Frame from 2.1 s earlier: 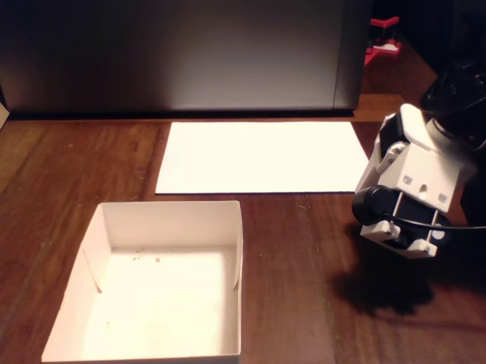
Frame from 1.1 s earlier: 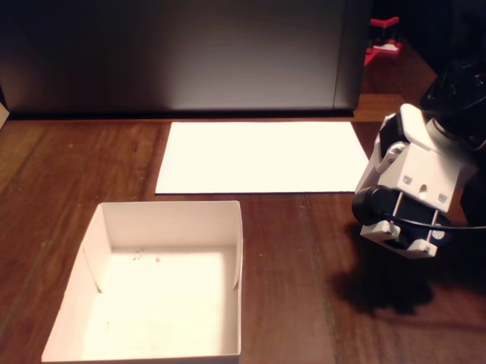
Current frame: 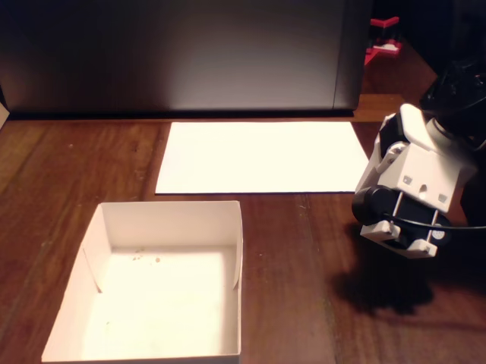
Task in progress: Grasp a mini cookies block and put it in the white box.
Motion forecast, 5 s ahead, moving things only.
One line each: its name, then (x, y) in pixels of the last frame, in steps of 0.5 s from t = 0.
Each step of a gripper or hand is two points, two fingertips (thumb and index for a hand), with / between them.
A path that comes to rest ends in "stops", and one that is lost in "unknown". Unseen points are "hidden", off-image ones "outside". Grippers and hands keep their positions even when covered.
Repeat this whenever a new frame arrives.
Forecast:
mini chocolate chip cookie: hidden hidden hidden (373, 111) (267, 150) stops
human hand: outside outside outside (387, 113)/(361, 102) (394, 86)/(367, 78) outside outside outside outside outside outside
gripper: (361, 224)/(360, 224) (361, 224)/(360, 224) (361, 224)/(360, 224) (361, 224)/(360, 224) (361, 224)/(360, 224) (361, 224)/(360, 224) (361, 224)/(360, 224) (347, 215)/(347, 215) (309, 103)/(308, 103) (294, 103)/(287, 97) (297, 125)/(280, 112)

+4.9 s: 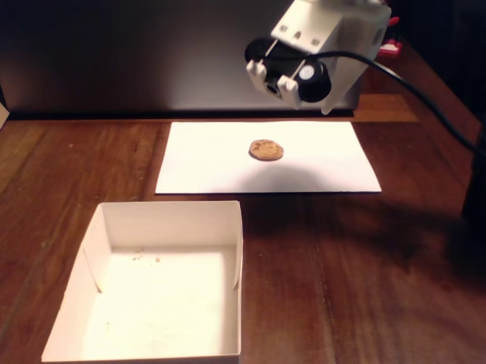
gripper: (298, 116)/(283, 105) (278, 129)/(246, 109) (277, 124)/(248, 104) (283, 144)/(248, 125) (275, 151)/(242, 132) (280, 156)/(248, 138) (272, 161)/(239, 143) (272, 169)/(240, 152) (272, 172)/(241, 155) (270, 171)/(247, 158) (265, 170)/(243, 156)

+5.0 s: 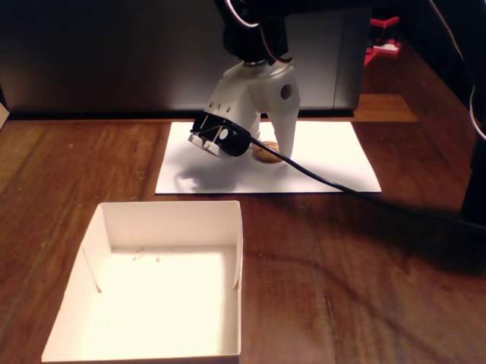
gripper: (265, 170)/(243, 156) (251, 171)/(228, 156) (260, 173)/(238, 158) (277, 166)/(256, 153) (271, 168)/(249, 154) (264, 168)/(242, 153) (264, 168)/(242, 153) (256, 167)/(234, 151) (257, 169)/(238, 155) stops

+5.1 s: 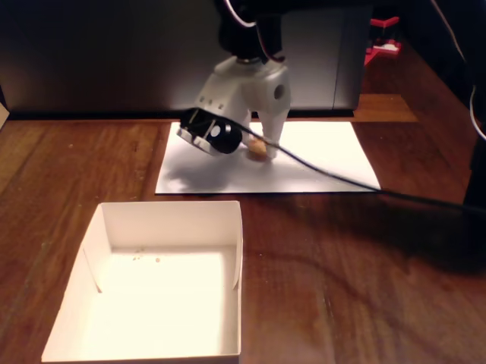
mini chocolate chip cookie: (263, 146) hidden hidden hidden (145, 203) hidden (168, 303) stops
gripper: (249, 163)/(233, 152) (224, 133)/(202, 122) (187, 144)/(156, 134) (167, 193)/(127, 189) (161, 231)/(115, 229) (152, 228)/(107, 224) (151, 219)/(55, 207) (160, 199)/(156, 198) (183, 113)/(182, 113) (224, 37)/(224, 37) (290, 131)/(290, 131)

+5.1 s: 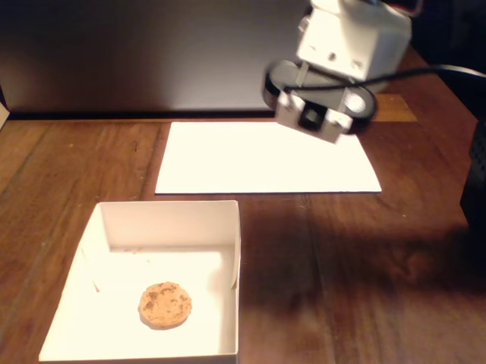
gripper: (301, 142)/(300, 142) (338, 183)/(338, 183) (358, 218)/(358, 218) (359, 225)/(359, 225) (362, 223)/(362, 223) (368, 225)/(368, 225) stops

